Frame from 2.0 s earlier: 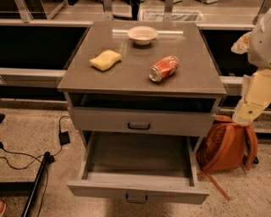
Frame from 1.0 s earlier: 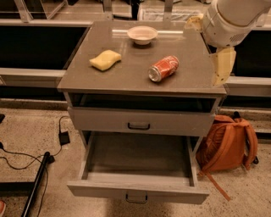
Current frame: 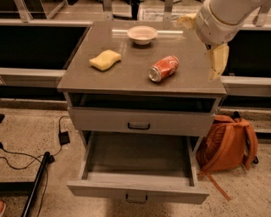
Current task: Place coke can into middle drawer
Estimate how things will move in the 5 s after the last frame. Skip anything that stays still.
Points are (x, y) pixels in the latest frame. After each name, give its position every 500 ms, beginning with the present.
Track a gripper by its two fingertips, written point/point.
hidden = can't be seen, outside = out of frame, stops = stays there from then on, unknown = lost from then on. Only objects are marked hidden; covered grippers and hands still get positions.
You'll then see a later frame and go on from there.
red coke can: (164, 69) (164, 69) (164, 69) (164, 69) (163, 69) (170, 63) (182, 65) (187, 73) (193, 81) (200, 93) (212, 116)
robot gripper: (175, 25)/(211, 80) (157, 36)/(202, 74) (145, 52)/(193, 75) (145, 61)/(177, 77) (148, 69)/(168, 81) (153, 60)/(172, 76) (164, 60)/(183, 80) (170, 67)/(187, 88) (175, 74)/(190, 96) (184, 83)/(193, 106) (198, 103)/(200, 125)

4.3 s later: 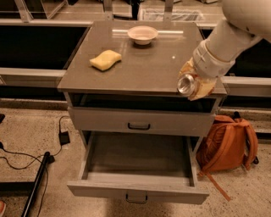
red coke can: (196, 85) (208, 108) (209, 117) (198, 122) (181, 134) (179, 137) (176, 143) (174, 149) (173, 153) (171, 158) (169, 161)
robot gripper: (179, 76)/(191, 100) (193, 96)/(198, 119) (196, 103)/(196, 124) (187, 109)/(185, 128) (172, 122)/(169, 139) (171, 125)/(167, 141) (168, 131)/(165, 146) (166, 137)/(163, 152) (166, 142)/(163, 157) (165, 147)/(162, 163) (161, 150)/(160, 168)

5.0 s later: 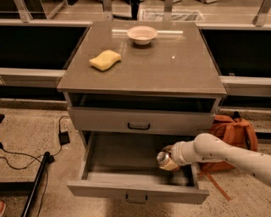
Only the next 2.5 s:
red coke can: (169, 161) (167, 163) (166, 164) (164, 163) (154, 165) (144, 167)
robot gripper: (161, 150)/(160, 168) (160, 152)/(159, 169) (159, 153)/(157, 170) (159, 149)/(157, 170) (161, 143)/(159, 175) (162, 139)/(162, 179)

